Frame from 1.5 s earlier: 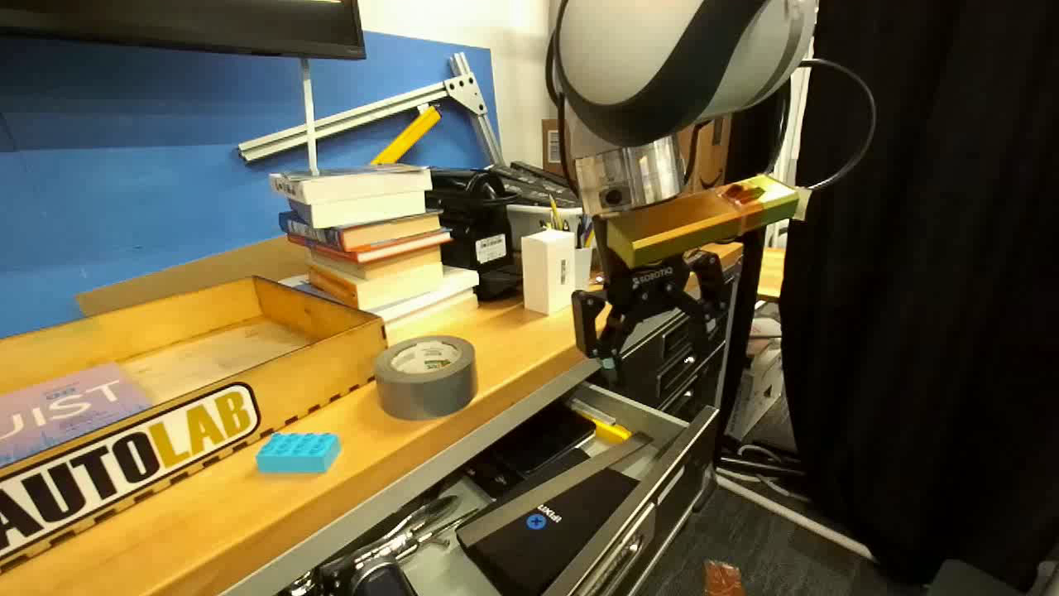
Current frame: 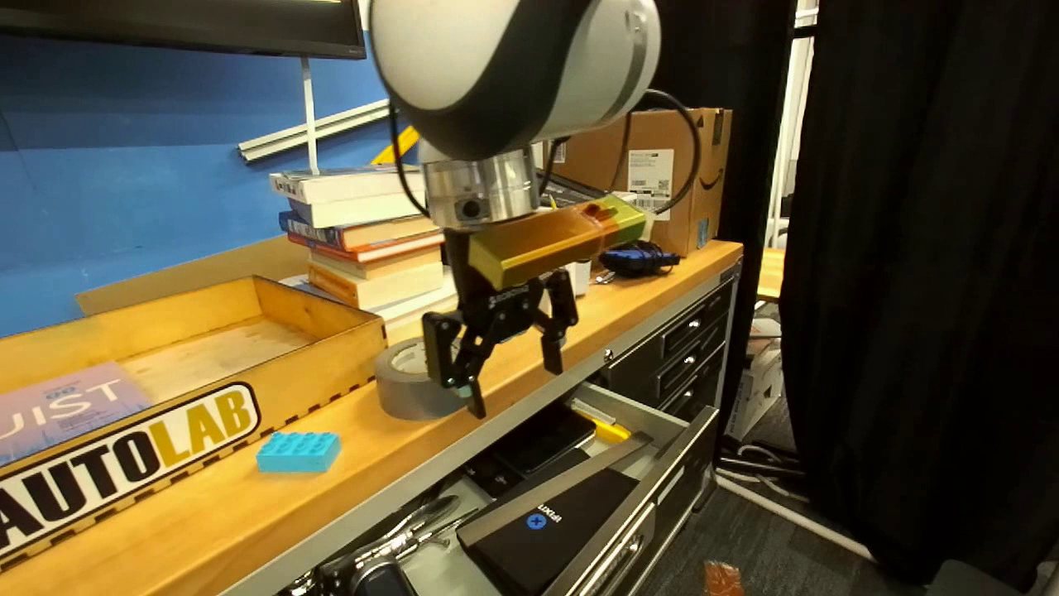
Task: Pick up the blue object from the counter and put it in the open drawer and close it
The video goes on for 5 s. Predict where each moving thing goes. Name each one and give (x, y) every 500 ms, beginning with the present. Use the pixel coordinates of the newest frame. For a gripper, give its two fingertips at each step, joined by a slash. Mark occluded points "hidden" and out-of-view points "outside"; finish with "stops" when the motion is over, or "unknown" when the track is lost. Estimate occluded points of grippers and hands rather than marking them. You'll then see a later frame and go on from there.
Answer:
blue toy brick: (299, 452) (299, 452) (299, 452) (304, 451) (348, 448) (421, 445) (576, 444) (614, 469) hidden hidden hidden
metal tool drawer with black front: (529, 510) (529, 510) (529, 510) (529, 510) (529, 510) (529, 510) (529, 510) (529, 510) (526, 509) (502, 503) (470, 509)
gripper: (552, 371)/(483, 412) (433, 428)/(362, 495) (355, 423)/(277, 497) (337, 411)/(271, 472) (341, 427)/(315, 453) (429, 441)/(405, 470) (582, 439)/(558, 460) (655, 428)/(598, 465) (697, 497)/(649, 551) (651, 515)/(606, 564) (586, 490)/(528, 524)

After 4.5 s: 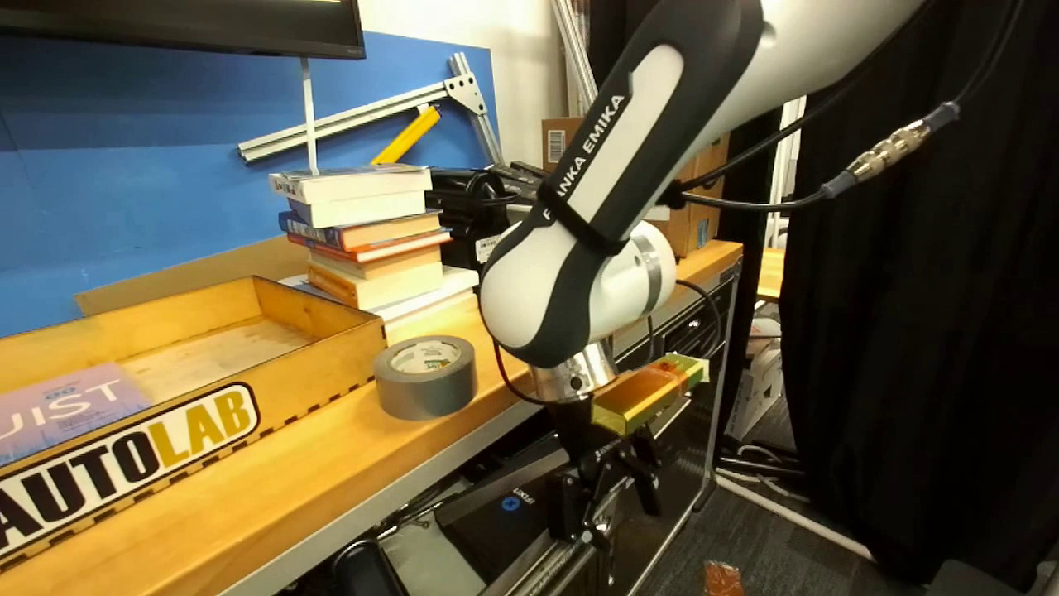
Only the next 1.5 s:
metal tool drawer with black front: (505, 503) (472, 508) (460, 515) (460, 515)
gripper: (655, 516)/(611, 566) (586, 489)/(529, 524) (562, 511)/(496, 542) (539, 552)/(464, 571)

